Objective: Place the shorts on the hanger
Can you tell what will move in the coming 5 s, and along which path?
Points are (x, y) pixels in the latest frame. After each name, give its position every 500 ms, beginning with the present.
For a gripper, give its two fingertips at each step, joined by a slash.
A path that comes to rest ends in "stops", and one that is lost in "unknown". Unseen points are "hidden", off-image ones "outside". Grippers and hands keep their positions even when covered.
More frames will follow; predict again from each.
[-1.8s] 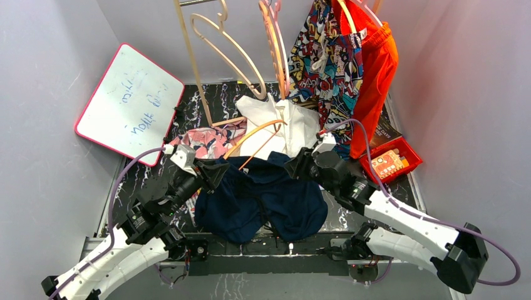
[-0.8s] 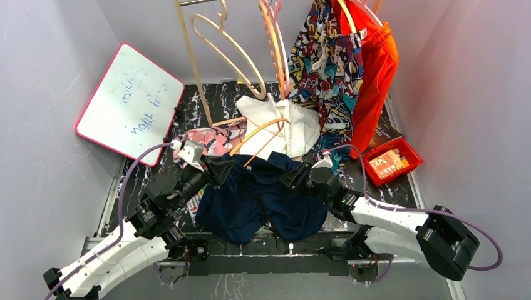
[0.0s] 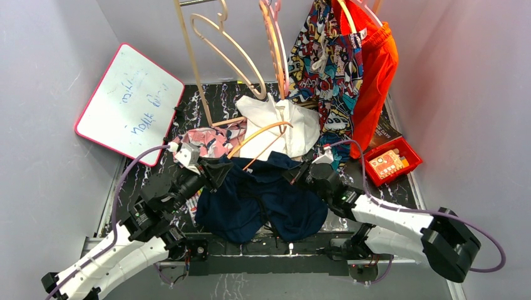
orange hanger with metal hook: (243, 157) (241, 172) (244, 177) (249, 182) (251, 183) (253, 185) (253, 185) (253, 185) (254, 183) (254, 180) (254, 177)
robot's left gripper: (227, 158)/(232, 161) (217, 174)/(221, 179) (218, 183)/(221, 188) (222, 189)/(225, 195) (223, 190)/(226, 196) (226, 193)/(228, 199) (226, 194)/(228, 200) (225, 191)/(227, 197) (225, 188)/(227, 193) (225, 184)/(228, 189) (221, 178)/(225, 183)
robot's right gripper: (283, 172)/(283, 172) (294, 155)/(294, 155) (305, 158)/(305, 158) (310, 157)/(310, 157) (314, 155)/(314, 155) (315, 155)/(315, 155) (316, 155)/(316, 155) (318, 153)/(318, 153) stops

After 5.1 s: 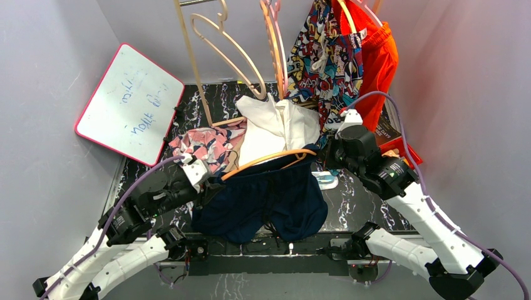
orange hanger with metal hook: (254, 177) (256, 175) (259, 174) (262, 174) (264, 173) (263, 175) (256, 179) (257, 186) (264, 189) (272, 187) (278, 184)
robot's left gripper: (221, 178)/(225, 183) (222, 176)/(225, 181) (236, 181)/(238, 187) (247, 181)/(249, 187) (251, 188)/(252, 193) (244, 187)/(246, 192) (237, 186)/(240, 191) (240, 191)/(241, 196) (246, 196)/(247, 201) (255, 187)/(256, 192) (262, 183)/(262, 188)
robot's right gripper: (320, 153)/(320, 153) (319, 150)/(319, 150) (319, 149)/(319, 149) (316, 144)/(316, 144) (315, 129)/(315, 129) (320, 136)/(320, 136) (315, 150)/(327, 146) (296, 168)/(305, 156) (290, 177)/(292, 162) (288, 183)/(289, 168) (285, 183)/(286, 169)

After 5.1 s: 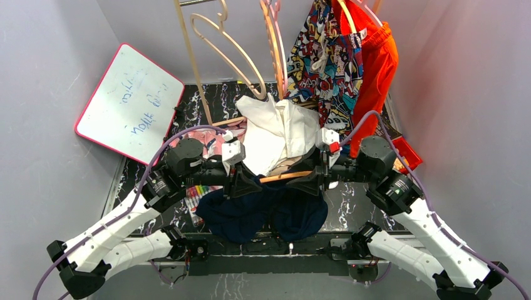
navy blue shorts: (265, 206) (267, 207) (266, 206) (267, 206) (268, 207) (268, 207) (266, 206) (261, 197) stops
orange hanger with metal hook: (280, 183) (283, 190) (284, 188) (285, 188) (286, 189) (289, 188) (278, 182) (250, 170) (245, 171) stops
robot's left gripper: (261, 183)/(262, 188) (258, 181)/(259, 187) (251, 170)/(255, 192) (261, 155)/(265, 183) (271, 170)/(271, 191) (275, 183)/(275, 187) (264, 174)/(265, 178) (238, 165)/(240, 170) (236, 170)/(238, 174) stops
robot's right gripper: (286, 183)/(287, 169) (281, 179)/(281, 179) (282, 176)/(282, 176) (282, 178)/(282, 178) (284, 179)/(284, 179) (285, 179)/(285, 179) (286, 185)/(289, 167) (323, 148)/(335, 142) (308, 149)/(318, 150) (309, 145)/(315, 146) (306, 145)/(306, 145)

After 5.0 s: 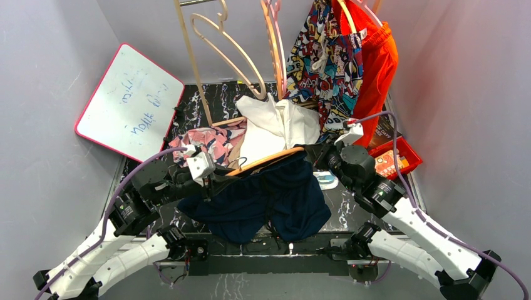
orange hanger with metal hook: (246, 174) (252, 171) (255, 170) (257, 168) (254, 166) (253, 163) (251, 160) (251, 160) (251, 161) (252, 164) (257, 167)
robot's left gripper: (237, 172)/(239, 177) (243, 170)/(245, 174) (247, 173)/(249, 177) (249, 174)/(251, 178) (243, 166)/(246, 170) (243, 161)/(246, 165) (244, 161)/(246, 164) (245, 161)/(247, 164) (244, 162)/(247, 165) (243, 165)/(246, 169) (247, 172)/(249, 175)
robot's right gripper: (307, 145)/(307, 146) (316, 144)/(316, 144) (314, 137)/(314, 137) (313, 134)/(313, 134) (307, 139)/(316, 138) (304, 140)/(318, 145) (306, 134)/(315, 140) (303, 133)/(311, 138) (306, 133)/(306, 133) (312, 136)/(312, 136) (318, 129)/(318, 129)

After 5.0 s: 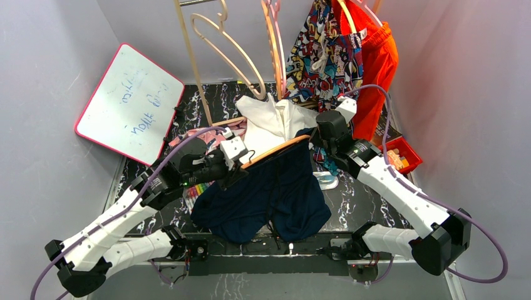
navy blue shorts: (265, 192) (266, 191) (267, 190) (267, 188) (267, 187) (267, 189) (267, 192) (267, 197) (267, 205) stops
orange hanger with metal hook: (256, 167) (259, 167) (259, 162) (260, 158) (260, 153) (259, 157) (258, 163) (259, 170) (269, 182) (273, 181) (280, 181)
robot's left gripper: (246, 170)/(248, 174) (248, 173)/(249, 177) (251, 168)/(253, 171) (242, 157)/(245, 161) (247, 159)/(251, 163) (255, 162)/(258, 165) (249, 169)/(252, 172) (249, 176)/(251, 181) (255, 182)/(256, 187) (259, 177)/(260, 182) (256, 172)/(258, 182)
robot's right gripper: (317, 130)/(317, 130) (318, 124)/(318, 124) (313, 124)/(313, 124) (320, 126)/(320, 126) (321, 123)/(321, 123) (317, 119)/(317, 119) (317, 129)/(317, 129) (296, 148)/(309, 137) (273, 172)/(277, 155) (261, 184)/(262, 168) (263, 175)/(263, 175)

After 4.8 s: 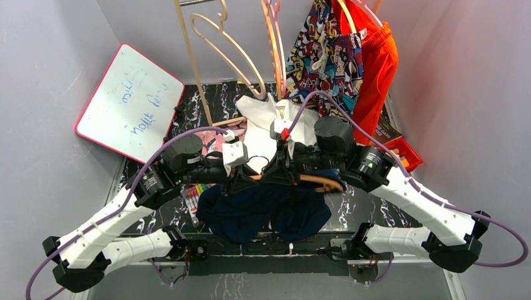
orange hanger with metal hook: (276, 183) (286, 178) (291, 176) (292, 179) (293, 182) (291, 183) (290, 185) (288, 187) (289, 189) (293, 186) (296, 187)
robot's left gripper: (259, 177)/(260, 182) (247, 163)/(253, 181) (233, 152)/(245, 174) (253, 149)/(263, 171) (264, 162)/(266, 171) (264, 164)/(264, 166) (246, 161)/(247, 164) (238, 164)/(239, 167) (237, 169)/(238, 171) (232, 162)/(240, 179) (240, 149)/(249, 179)
robot's right gripper: (260, 177)/(260, 175) (269, 172)/(269, 172) (283, 161)/(283, 161) (280, 165)/(281, 165) (280, 170)/(280, 170) (281, 170)/(281, 170) (285, 170)/(286, 170) (287, 173)/(287, 173) stops

